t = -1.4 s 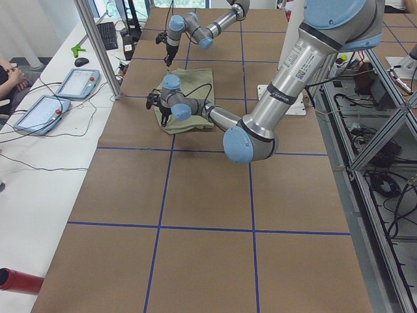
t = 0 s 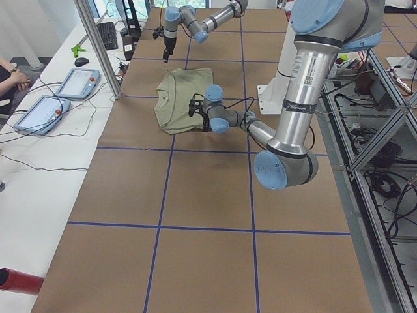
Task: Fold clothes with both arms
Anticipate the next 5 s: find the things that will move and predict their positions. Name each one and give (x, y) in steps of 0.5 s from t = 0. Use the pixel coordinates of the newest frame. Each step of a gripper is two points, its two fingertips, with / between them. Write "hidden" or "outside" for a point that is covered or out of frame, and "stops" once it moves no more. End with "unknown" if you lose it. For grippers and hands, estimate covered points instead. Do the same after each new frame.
olive green shirt: (186, 101) (185, 102) (184, 103) (181, 108) (174, 120) (165, 125) stops
robot's left gripper: (204, 130)/(206, 117) (208, 129)/(209, 120) (208, 125)/(208, 125) (183, 144)/(183, 144) (144, 153)/(144, 152) (122, 151)/(124, 149) (122, 150)/(131, 138) stops
robot's right gripper: (166, 63)/(171, 55) (166, 63)/(171, 55) (166, 63)/(171, 55) (166, 63)/(171, 55) (166, 63)/(171, 56) (165, 64)/(169, 57) (162, 74)/(167, 67) (165, 92)/(169, 84) (169, 100)/(172, 93) (170, 103)/(172, 96) (170, 102)/(171, 98)

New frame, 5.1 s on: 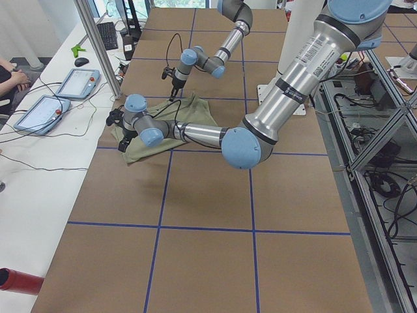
olive green shirt: (166, 127) (171, 124) (176, 120) (185, 111) (194, 102) stops
robot's right gripper: (170, 101)/(171, 100) (171, 100)/(171, 100) (187, 91)/(187, 91) (208, 81)/(208, 81) (212, 76)/(212, 76) (211, 79)/(212, 72) (218, 85)/(216, 76) (221, 89)/(217, 80) (223, 91)/(219, 81) (223, 87)/(219, 76) (223, 74)/(220, 63)

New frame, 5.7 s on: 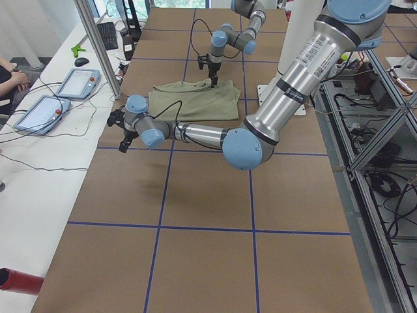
robot's left gripper: (124, 151)/(134, 139) (124, 152)/(134, 139) (124, 152)/(134, 139) (125, 151)/(134, 138) (124, 151)/(134, 138) (126, 149)/(135, 136) (156, 135)/(162, 119) (208, 117)/(207, 101) (231, 114)/(226, 100) (233, 117)/(228, 104) (233, 117)/(228, 105)
robot's right gripper: (212, 87)/(210, 77) (209, 91)/(207, 84) (208, 89)/(207, 87) (205, 84)/(205, 84) (208, 75)/(208, 74) (205, 76)/(205, 69) (202, 71)/(204, 64) (212, 68)/(216, 64) (215, 70)/(221, 67) stops

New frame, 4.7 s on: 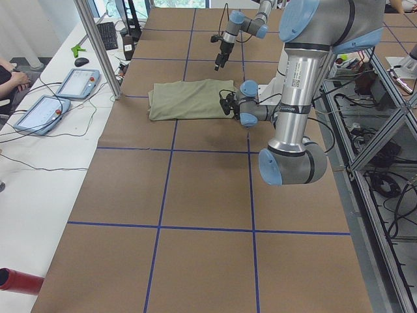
robot's left gripper: (234, 117)/(228, 105) (234, 117)/(229, 106) (236, 117)/(232, 106) (235, 111)/(234, 109) (235, 107)/(235, 106) (235, 106)/(235, 105) (235, 105)/(235, 104) (235, 105)/(235, 104) (235, 105)/(235, 104) (236, 102)/(235, 101) (243, 88)/(243, 87)
robot's right gripper: (216, 71)/(221, 68) (216, 71)/(221, 68) (216, 71)/(221, 68) (219, 73)/(224, 70) (224, 80)/(232, 76) (226, 85)/(235, 81) (226, 87)/(234, 83) (225, 87)/(231, 84) (227, 87)/(229, 86) (227, 86)/(228, 86) (233, 71)/(234, 70)

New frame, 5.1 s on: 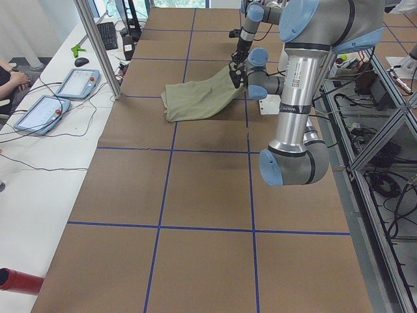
robot's left gripper: (246, 82)/(246, 82) (234, 80)/(234, 79) (202, 94)/(202, 93) (185, 107)/(185, 106) (181, 109)/(181, 108) (172, 114)/(173, 104) (167, 118)/(170, 104) (167, 118)/(170, 105) (167, 119)/(170, 105) (167, 119)/(170, 105) (171, 118)/(174, 105)
robot's right gripper: (236, 65)/(237, 65) (228, 64)/(228, 64) (201, 73)/(202, 73) (186, 84)/(187, 84) (183, 85)/(184, 85) (174, 80)/(182, 76) (186, 84)/(193, 77) (205, 93)/(208, 83) (193, 92)/(197, 82) (174, 82)/(178, 72) (164, 74)/(168, 63)

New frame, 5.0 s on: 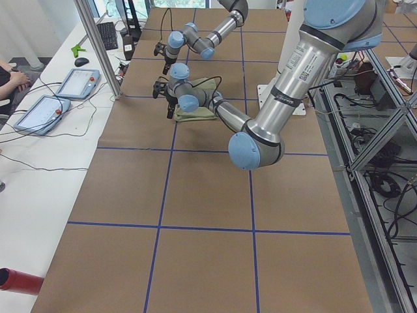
robot's left gripper: (171, 118)/(174, 105) (189, 118)/(191, 106) (187, 120)/(188, 109) (167, 125)/(167, 114) (152, 131)/(153, 120) (142, 131)/(147, 119) (127, 152)/(139, 138) (128, 198)/(143, 180) (161, 225)/(173, 204) (177, 229)/(186, 206) (178, 225)/(187, 202)
robot's right gripper: (164, 74)/(168, 63) (162, 73)/(166, 63) (162, 73)/(166, 63) (162, 73)/(166, 64) (163, 73)/(167, 64) (163, 61)/(165, 53) (169, 30)/(169, 22) (190, 8)/(188, 2) (206, 8)/(205, 3) stops

